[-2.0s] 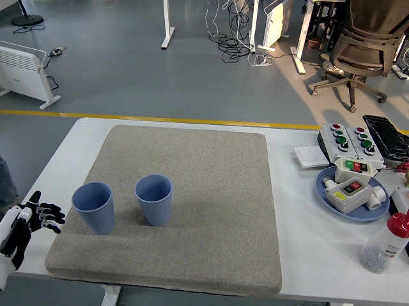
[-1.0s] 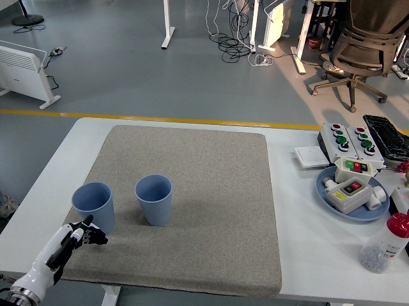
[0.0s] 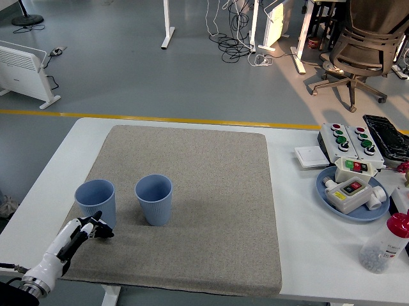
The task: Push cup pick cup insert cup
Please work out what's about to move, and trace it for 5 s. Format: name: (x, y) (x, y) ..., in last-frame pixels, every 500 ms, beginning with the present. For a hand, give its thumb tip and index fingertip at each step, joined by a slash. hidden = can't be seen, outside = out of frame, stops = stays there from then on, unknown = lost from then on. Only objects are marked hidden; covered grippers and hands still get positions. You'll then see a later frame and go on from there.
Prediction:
blue ribbed plastic cup: (96, 205) (97, 202) (98, 198) (102, 189) (105, 182) (107, 175) (108, 170) (110, 166) (111, 162) (113, 159) (113, 158)
black and white robot hand: (99, 212)/(111, 229) (100, 210)/(112, 227) (101, 205)/(112, 221) (105, 193)/(116, 209) (110, 185)/(120, 201) (112, 176)/(122, 192) (113, 169)/(123, 185) (114, 164)/(124, 180) (116, 160)/(125, 175) (118, 157)/(127, 172) (116, 155)/(125, 171)

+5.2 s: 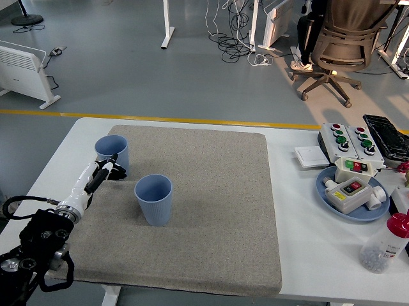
blue ribbed plastic cup: (154, 200) (154, 200) (154, 200) (154, 200) (154, 200) (154, 200) (154, 199) (149, 173) (129, 129) (110, 118) (104, 124)
black and white robot hand: (116, 155)/(125, 170) (93, 140)/(102, 156) (135, 136)/(132, 119) (160, 192)/(169, 153) (161, 210)/(177, 170) (156, 213)/(174, 179) (155, 212)/(173, 181) (150, 186)/(168, 155) (132, 141)/(146, 109) (115, 128)/(123, 97) (109, 132)/(117, 103)

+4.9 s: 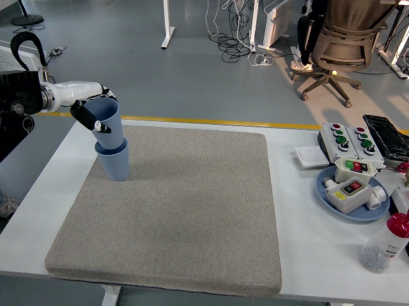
blue ribbed plastic cup: (105, 122) (102, 128) (106, 134) (112, 152) stops
black and white robot hand: (110, 131)/(118, 102) (107, 137)/(113, 108) (110, 140)/(115, 108) (111, 132)/(108, 93) (107, 79)/(96, 50) (60, 65)/(74, 71) (24, 117)/(50, 117) (20, 150)/(44, 146) (39, 165)/(60, 162) (41, 171)/(60, 169) (40, 172)/(59, 170)

